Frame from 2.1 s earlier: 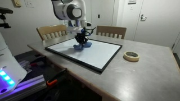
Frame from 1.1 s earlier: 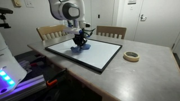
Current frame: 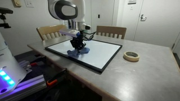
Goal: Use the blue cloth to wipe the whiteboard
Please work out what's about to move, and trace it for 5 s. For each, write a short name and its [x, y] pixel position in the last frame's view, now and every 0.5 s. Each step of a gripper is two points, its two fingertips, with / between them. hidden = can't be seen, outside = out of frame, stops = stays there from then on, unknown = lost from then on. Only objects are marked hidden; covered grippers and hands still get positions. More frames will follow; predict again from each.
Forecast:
blue cloth: [78, 52] [80, 53] [81, 53] [82, 54] [83, 54] [86, 54] [88, 53] [91, 51] [94, 50] [96, 48] [98, 46]
black-framed whiteboard: [86, 52] [86, 52] [86, 52] [86, 52] [86, 52] [86, 52] [86, 51] [87, 51] [88, 50] [89, 49] [90, 49]
gripper: [79, 54]/[77, 53] [79, 54]/[78, 54] [80, 54]/[78, 54] [83, 56]/[81, 55] [83, 56]/[82, 56] [86, 56]/[85, 55] [88, 55]/[86, 55] [91, 53]/[90, 53] [94, 51]/[93, 51] [96, 50]/[95, 49] [99, 48]/[97, 48]

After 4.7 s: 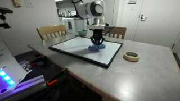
blue cloth: [97, 47] [99, 46] [100, 45] [101, 44] [102, 44] [104, 43] [106, 42] [108, 42] [112, 43] stops
gripper: [98, 49]/[96, 49] [99, 48]/[98, 47] [101, 46]/[100, 46] [102, 46]/[101, 46] [103, 45]/[102, 45] [104, 44]/[103, 44] [106, 43]/[105, 43] [108, 43]/[107, 43] [114, 44]/[113, 45] stops

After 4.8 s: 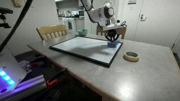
blue cloth: [113, 43] [112, 44] [110, 46] [108, 47] [108, 47] [108, 48] [106, 51] [104, 54] [102, 56] [100, 59] [98, 61]
black-framed whiteboard: [90, 49] [90, 49] [90, 49] [90, 49] [90, 49] [90, 49] [89, 50] [88, 51] stops
gripper: [114, 44]/[113, 45] [113, 45]/[112, 45] [111, 47]/[109, 47] [109, 49]/[107, 49] [109, 49]/[107, 49] [108, 49]/[107, 49] [106, 52]/[105, 52] [105, 56]/[103, 56] [104, 58]/[102, 57] [100, 62]/[98, 62] [101, 63]/[97, 63]

